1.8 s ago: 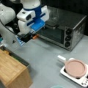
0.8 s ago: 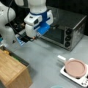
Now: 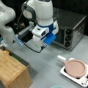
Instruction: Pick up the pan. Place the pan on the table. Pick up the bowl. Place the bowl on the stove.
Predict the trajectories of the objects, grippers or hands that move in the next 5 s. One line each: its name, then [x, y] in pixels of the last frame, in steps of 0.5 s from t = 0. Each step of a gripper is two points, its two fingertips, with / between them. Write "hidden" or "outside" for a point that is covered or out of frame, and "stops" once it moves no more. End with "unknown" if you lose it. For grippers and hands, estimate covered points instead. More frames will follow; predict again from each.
pink pan with white handle: [74, 68] [74, 68] [74, 68] [74, 68] [74, 68] [74, 68] [74, 68] [74, 68] [72, 66] [69, 65] [66, 63]
robot gripper: [45, 47]/[52, 40] [48, 52]/[55, 45] [51, 55]/[58, 48] [53, 56]/[60, 50] [56, 58]/[62, 52] [58, 61]/[64, 54] [59, 61]/[64, 56] [60, 60]/[63, 57] [58, 58]/[61, 56] [55, 57]/[57, 54] [52, 55]/[54, 53]

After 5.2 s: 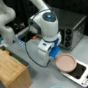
pink pan with white handle: [65, 62] [50, 58] [41, 55] [38, 54] [40, 56] [42, 59] [43, 60] [43, 61] stops
robot gripper: [50, 54]/[52, 52] [36, 51]/[39, 49] [29, 49]/[31, 46] [27, 48]/[29, 46] [29, 50]/[31, 48] [31, 53]/[34, 51] [32, 54]/[34, 52] [31, 55]/[35, 51] [30, 55]/[37, 50] [29, 54]/[37, 48] [31, 51]/[39, 46]

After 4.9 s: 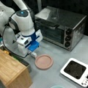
robot gripper: [31, 52]/[38, 46] [34, 49]/[41, 43] [37, 46]/[45, 40] [38, 47]/[46, 41] [35, 53]/[44, 46] [34, 64]/[43, 55] [38, 83]/[47, 72] outside outside outside outside

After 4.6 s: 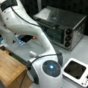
teal bowl: [58, 87] hidden hidden hidden [57, 87] [56, 87] [57, 84] [61, 82] [64, 80] [70, 78] [76, 75]
orange toy carrot: hidden hidden hidden hidden hidden hidden [56, 83] [59, 81] [63, 79] [68, 77] [75, 73]
robot gripper: outside outside outside outside outside [49, 87]/[51, 86] [51, 84]/[53, 82] [54, 82]/[56, 80] [57, 80]/[60, 78] [63, 78]/[65, 76] [68, 74]/[71, 72]

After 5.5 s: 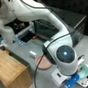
teal bowl: [79, 71] [77, 69] [76, 67] [76, 66] stops
orange toy carrot: [76, 69] [76, 67] [74, 64] [75, 64] stops
robot gripper: [70, 72]/[72, 70] [69, 71]/[71, 69] [68, 70]/[70, 68] [65, 72]/[72, 65] [64, 72]/[73, 64] [63, 69]/[72, 60] [62, 65]/[72, 57] [52, 60]/[61, 52] [41, 54]/[50, 48] [33, 51]/[42, 45] [30, 50]/[40, 45]

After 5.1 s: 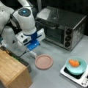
pink pan with white handle: [43, 61] [43, 61] [43, 61] [43, 61] [43, 61] [43, 61] [43, 61] [43, 61] [43, 61] [43, 61] [41, 63]
robot gripper: [30, 50]/[39, 45] [30, 50]/[39, 45] [30, 50]/[39, 45] [30, 50]/[39, 45] [30, 51]/[39, 45] [30, 52]/[39, 47] [30, 54]/[38, 49] [30, 56]/[38, 51] [30, 57]/[37, 53] [31, 56]/[36, 53] [32, 55]/[35, 54]

